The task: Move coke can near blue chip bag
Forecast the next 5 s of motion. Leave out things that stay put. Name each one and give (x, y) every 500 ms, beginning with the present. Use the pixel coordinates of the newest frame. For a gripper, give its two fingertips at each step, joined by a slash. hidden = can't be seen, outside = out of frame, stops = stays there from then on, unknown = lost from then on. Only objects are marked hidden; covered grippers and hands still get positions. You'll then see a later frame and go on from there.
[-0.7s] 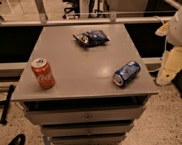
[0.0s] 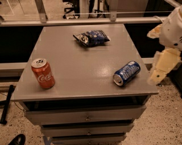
red coke can: (43, 74) (43, 74) (43, 74) (43, 74) (43, 74) (43, 74) (43, 74) (43, 74) (46, 72) (56, 66) (78, 53)
robot gripper with yellow fingers: (151, 82)/(148, 35) (124, 81)/(125, 35) (97, 79)/(101, 36) (87, 80)/(91, 39) (76, 82)/(80, 42) (58, 84)/(63, 45) (45, 88)/(49, 50) (39, 89)/(45, 55) (40, 82)/(45, 57) (50, 71)/(56, 54) (73, 57)/(80, 41)

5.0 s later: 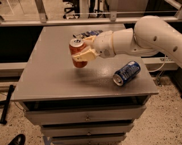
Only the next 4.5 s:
red coke can: (78, 53) (81, 51) (93, 44) (110, 35) (121, 32) (119, 36) (117, 37) stops
robot gripper with yellow fingers: (73, 57)/(80, 41) (76, 55)/(83, 39) (88, 49)/(95, 33) (105, 39)/(113, 24) (115, 35)/(124, 22) (114, 38)/(122, 26) (112, 39)/(120, 28) (111, 39)/(119, 29) (111, 40)/(119, 30) (114, 48)/(129, 28)

